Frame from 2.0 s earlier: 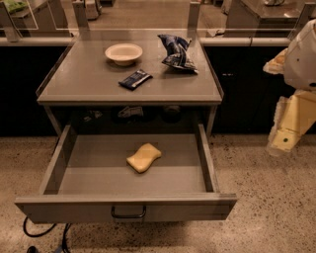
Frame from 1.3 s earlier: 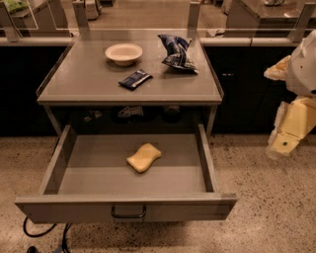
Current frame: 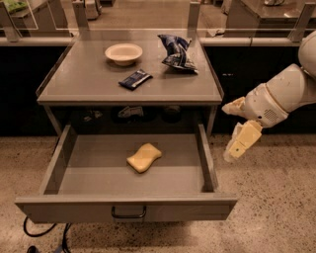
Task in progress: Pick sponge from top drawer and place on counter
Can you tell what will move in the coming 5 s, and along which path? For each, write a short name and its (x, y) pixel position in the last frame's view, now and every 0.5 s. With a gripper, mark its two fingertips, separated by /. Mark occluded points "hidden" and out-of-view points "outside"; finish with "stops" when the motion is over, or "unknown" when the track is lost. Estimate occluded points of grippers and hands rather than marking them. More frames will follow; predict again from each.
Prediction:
robot gripper: (228, 159)/(223, 109) (229, 162)/(226, 112) (222, 174)/(229, 125) (210, 184)/(226, 136) (197, 186)/(216, 139) (185, 188)/(205, 141) (157, 184)/(186, 138) (154, 183)/(188, 137) (151, 178)/(189, 132) (135, 170)/(174, 125) (132, 167)/(171, 122)

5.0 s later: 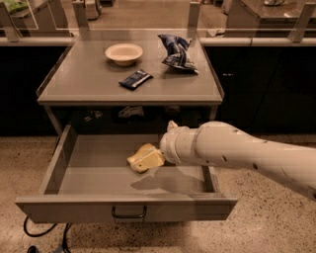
yellow sponge: (144, 158) (144, 158) (144, 158) (144, 157) (144, 157) (142, 158) (140, 159) (138, 157) (138, 149) (142, 108) (147, 92)
robot gripper: (132, 167)/(171, 122) (128, 163)/(166, 121) (123, 162)/(157, 125) (122, 171)/(153, 136) (122, 179)/(152, 146) (123, 177)/(145, 151) (123, 174)/(138, 155) (123, 168)/(132, 156) (123, 158)/(131, 147) (126, 115)/(135, 105) (131, 97)/(139, 87)

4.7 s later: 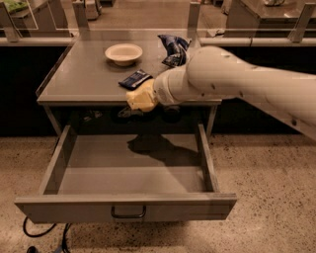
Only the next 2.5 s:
yellow sponge: (144, 95) (148, 90) (152, 86) (155, 83) stops
robot gripper: (127, 101)/(136, 90) (132, 95)/(141, 85) (137, 89)/(145, 80) (141, 85)/(149, 77) stops

